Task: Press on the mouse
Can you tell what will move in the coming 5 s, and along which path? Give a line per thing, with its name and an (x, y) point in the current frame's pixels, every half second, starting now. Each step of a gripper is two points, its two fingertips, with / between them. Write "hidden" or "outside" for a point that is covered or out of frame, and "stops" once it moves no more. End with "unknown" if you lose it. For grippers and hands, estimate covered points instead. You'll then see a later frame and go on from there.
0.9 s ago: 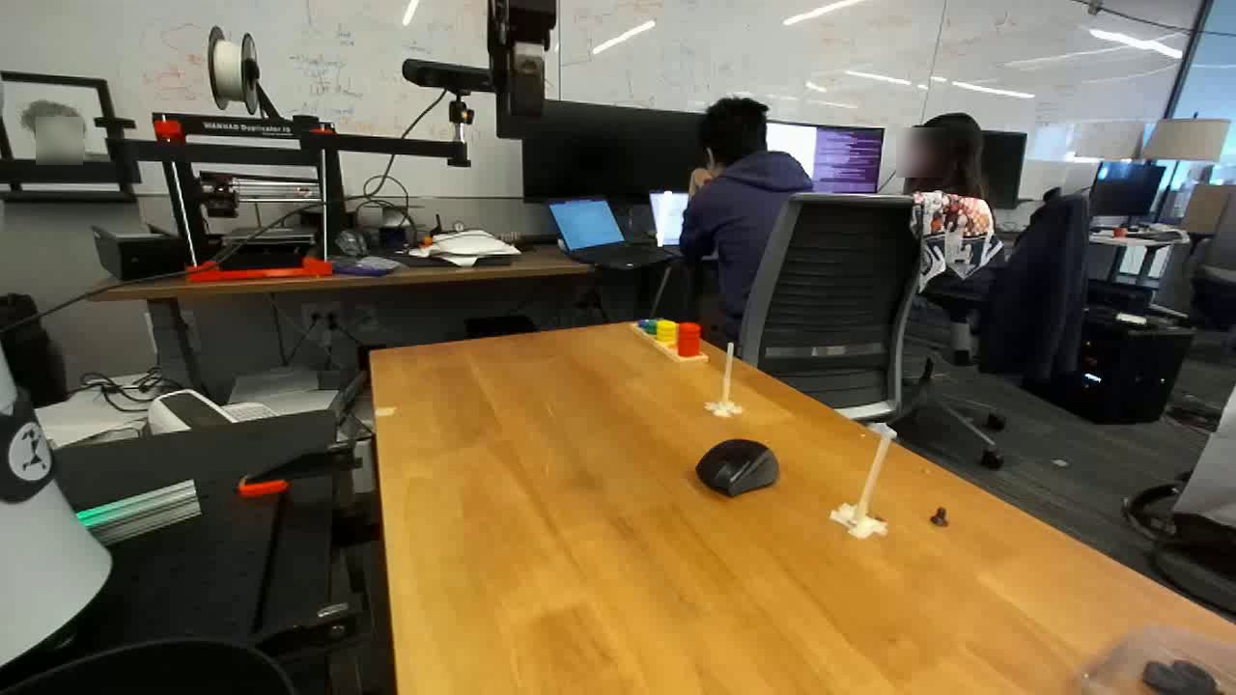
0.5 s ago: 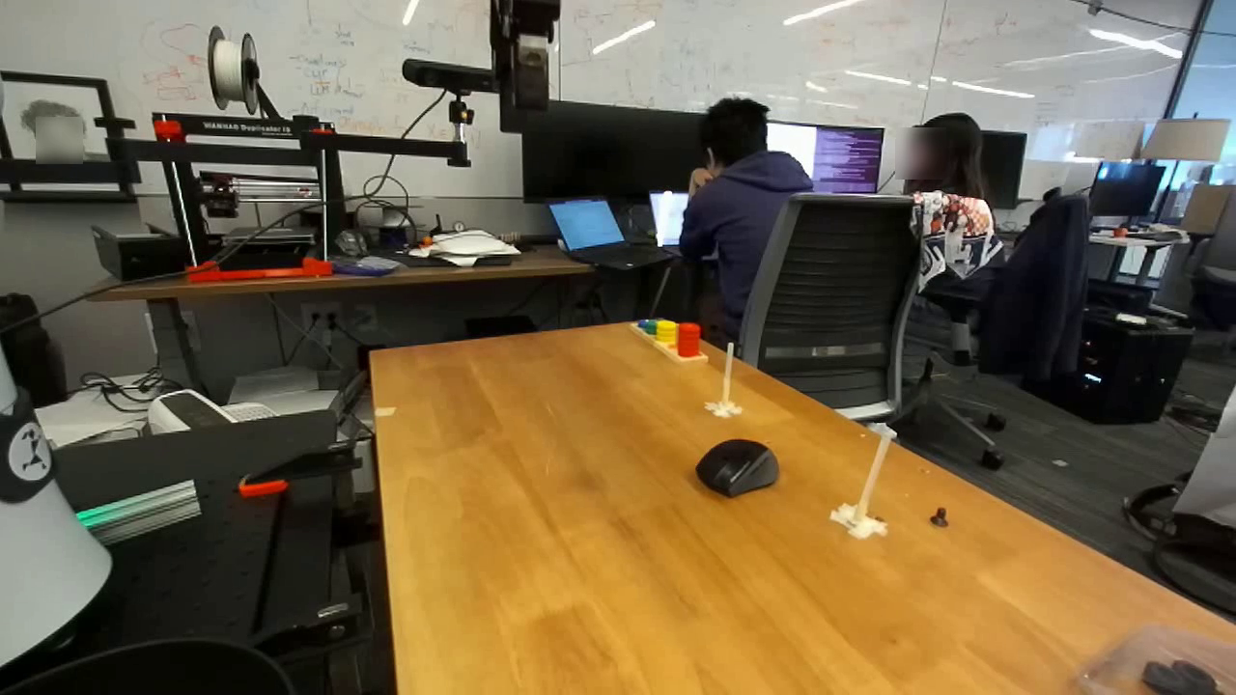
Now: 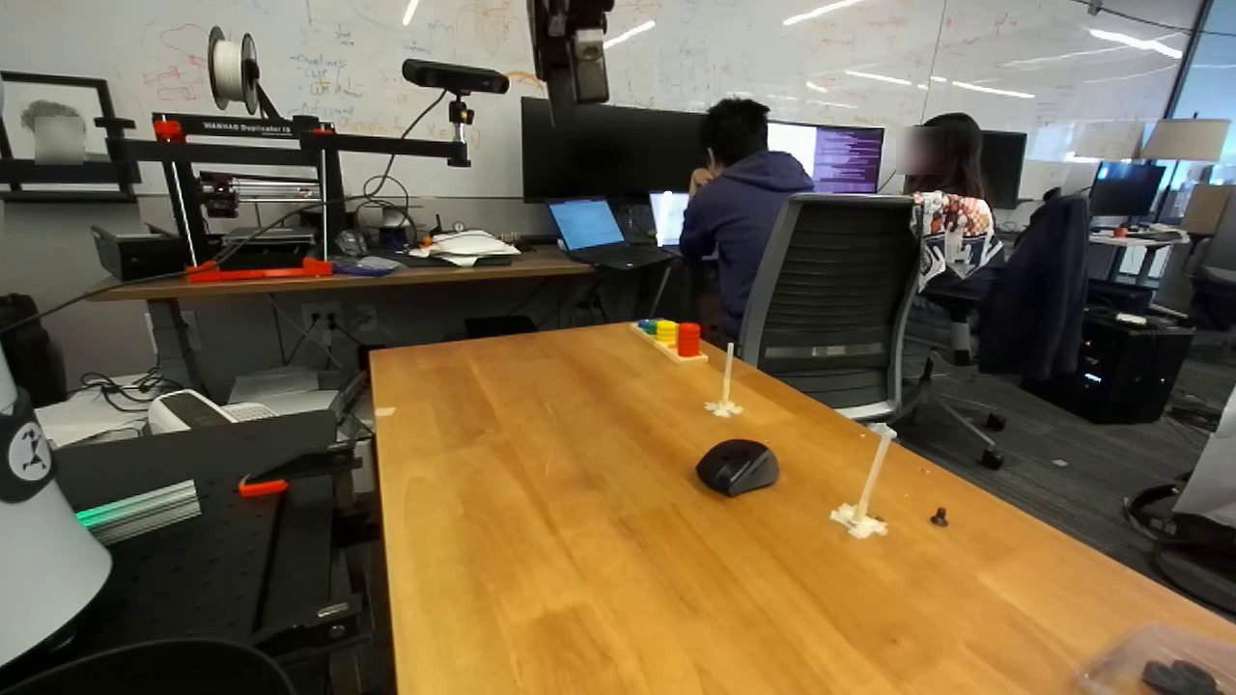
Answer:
gripper: (597, 102)/(572, 130) (656, 175)/(637, 182) (681, 260)/(677, 258) (710, 333)/(709, 333) (720, 401)/(720, 400) (725, 442)/(725, 441) (729, 465)/(729, 465) (727, 480)/(727, 479) (727, 480)/(727, 480) (732, 466)/(731, 465) (746, 369)/(746, 369)

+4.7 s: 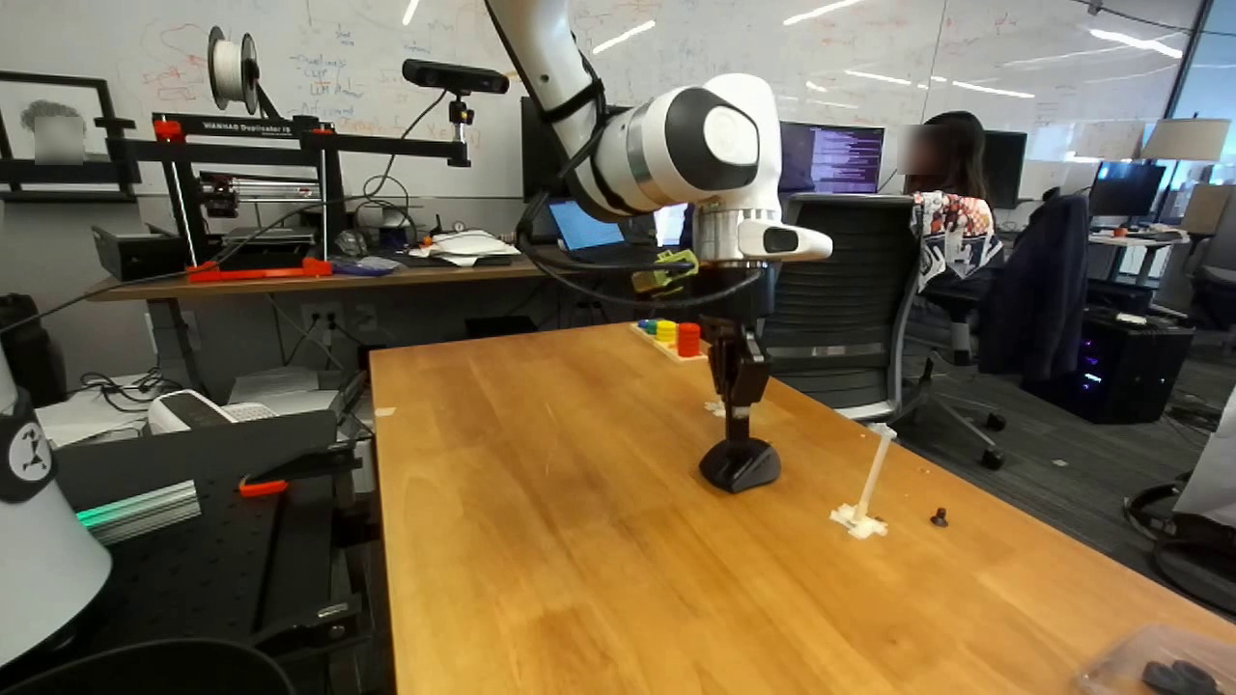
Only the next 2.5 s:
gripper: (739, 441)/(739, 441) (736, 333)/(735, 333) (678, 253)/(678, 253) (658, 224)/(639, 219) (667, 210)/(624, 200) (666, 211)/(623, 200)

